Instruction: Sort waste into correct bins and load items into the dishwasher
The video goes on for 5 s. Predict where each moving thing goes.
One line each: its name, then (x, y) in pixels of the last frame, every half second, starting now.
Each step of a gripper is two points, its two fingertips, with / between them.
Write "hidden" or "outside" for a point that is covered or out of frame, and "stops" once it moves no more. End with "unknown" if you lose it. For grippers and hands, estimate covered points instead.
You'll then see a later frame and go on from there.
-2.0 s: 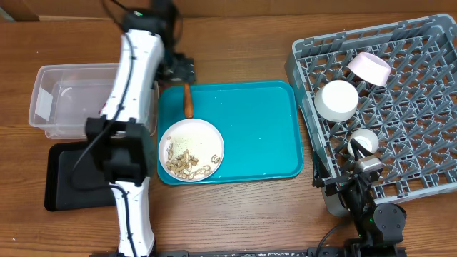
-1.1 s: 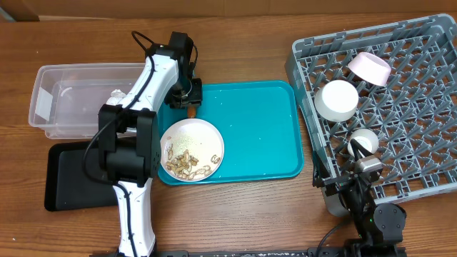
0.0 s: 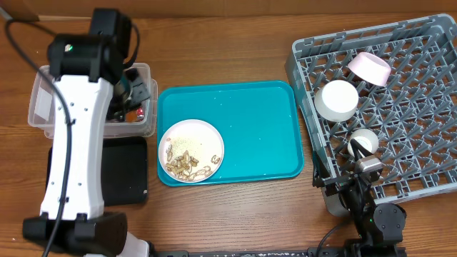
orange carrot: (129, 111) (108, 170) (101, 194) stops
pale pink plate: (191, 151) (191, 151) (191, 151) (192, 150) (193, 149) (193, 142) (192, 135) (176, 125) (154, 127) (134, 142) (119, 150)
peanut shells and rice: (187, 161) (187, 161) (187, 161) (188, 161) (190, 160) (186, 147) (181, 135) (162, 131) (141, 140) (126, 166) (118, 180)
robot's left gripper: (125, 111)/(131, 109) (105, 176)/(110, 170) (112, 170)/(129, 145) (207, 139)/(226, 142) (223, 144)/(227, 145) (221, 144)/(227, 146) (219, 145)/(219, 145) (225, 124)/(225, 124) (171, 111)/(172, 111) (143, 126)/(143, 126) (139, 127)/(139, 127)

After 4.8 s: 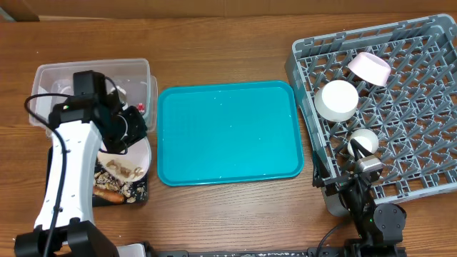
pale pink plate: (123, 150) (115, 149) (107, 149) (125, 121) (206, 42) (283, 58) (316, 67) (318, 66) stops
robot's left gripper: (145, 134)/(145, 134) (129, 136)/(129, 136) (108, 153)/(108, 153) (126, 138)/(126, 138) (232, 57)/(232, 57) (310, 69)/(311, 69) (310, 74)/(324, 71) (263, 83)/(286, 75) (118, 125)/(163, 119) (87, 170)/(138, 163) (103, 134)/(149, 131)

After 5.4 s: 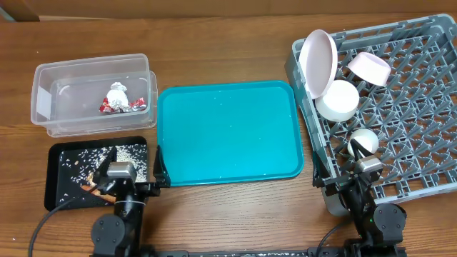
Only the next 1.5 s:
robot's left gripper: (117, 147)/(158, 147) (129, 151)/(167, 151) stops

